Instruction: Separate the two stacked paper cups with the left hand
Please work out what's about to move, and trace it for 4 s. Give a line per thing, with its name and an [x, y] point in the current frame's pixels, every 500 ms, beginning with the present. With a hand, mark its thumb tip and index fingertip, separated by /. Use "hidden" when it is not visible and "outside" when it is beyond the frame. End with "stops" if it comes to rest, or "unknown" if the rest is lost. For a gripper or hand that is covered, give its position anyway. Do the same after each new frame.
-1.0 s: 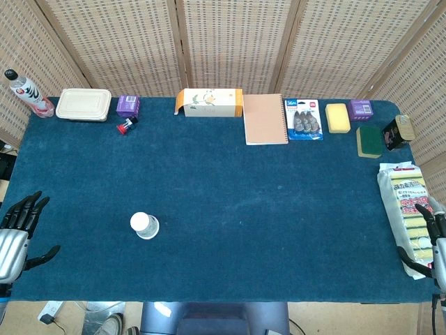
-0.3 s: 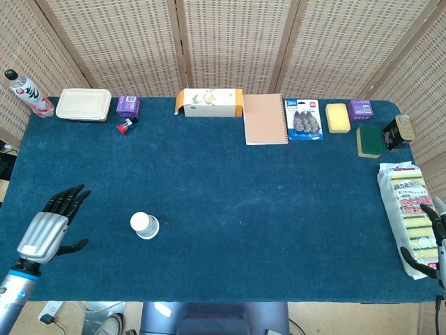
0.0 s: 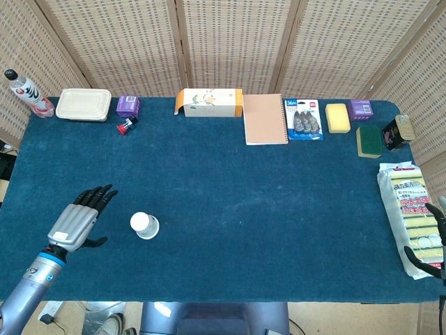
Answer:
white paper cup (outer): [144, 225] [144, 225] [144, 225] [144, 224] [138, 221] [122, 214] [114, 219] [119, 220] [126, 220]
left robot hand: [107, 239]/[118, 191] [129, 237]/[142, 198] [139, 236]/[151, 207] [138, 233]/[146, 211] [131, 230]/[139, 207] [115, 225]/[122, 201] [108, 229]/[113, 207] [114, 229]/[120, 208] [119, 229]/[127, 196]

